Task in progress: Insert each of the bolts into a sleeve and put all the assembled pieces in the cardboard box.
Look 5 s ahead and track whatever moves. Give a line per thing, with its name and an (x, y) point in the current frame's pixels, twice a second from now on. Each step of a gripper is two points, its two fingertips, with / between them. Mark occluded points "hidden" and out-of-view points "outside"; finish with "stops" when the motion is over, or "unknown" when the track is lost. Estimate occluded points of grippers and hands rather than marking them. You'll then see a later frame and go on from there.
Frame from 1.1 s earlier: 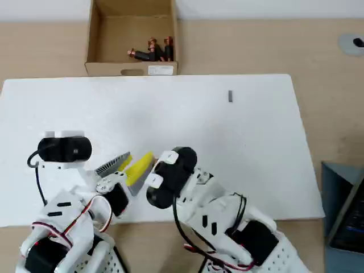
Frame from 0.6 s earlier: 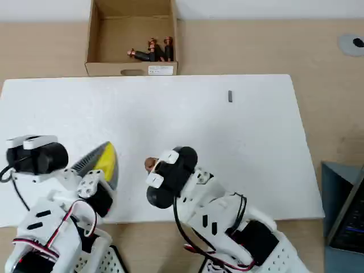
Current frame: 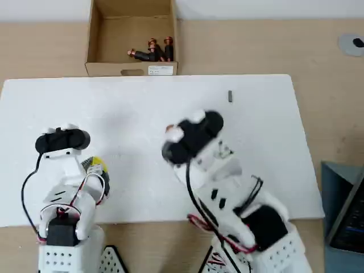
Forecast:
copper bolt in black sleeve: (177, 137) hidden hidden hidden hidden hidden hidden (131, 53) stops
left gripper: (93, 158)/(96, 158) (94, 164)/(97, 164) stops
right gripper: (175, 142)/(182, 136) (173, 89)/(181, 85) (154, 63)/(161, 58) (137, 47)/(144, 42) (133, 55)/(142, 48) (134, 53)/(148, 41) (138, 48)/(152, 37) (146, 42)/(158, 33) (191, 41)/(206, 34) (245, 69)/(259, 65) (272, 113)/(283, 111)

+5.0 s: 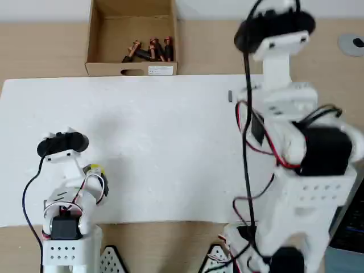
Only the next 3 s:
right gripper: (272, 110)/(284, 109) (262, 151)/(268, 151) (243, 162)/(247, 160) (236, 163)/(240, 161) (229, 164)/(232, 162) stops

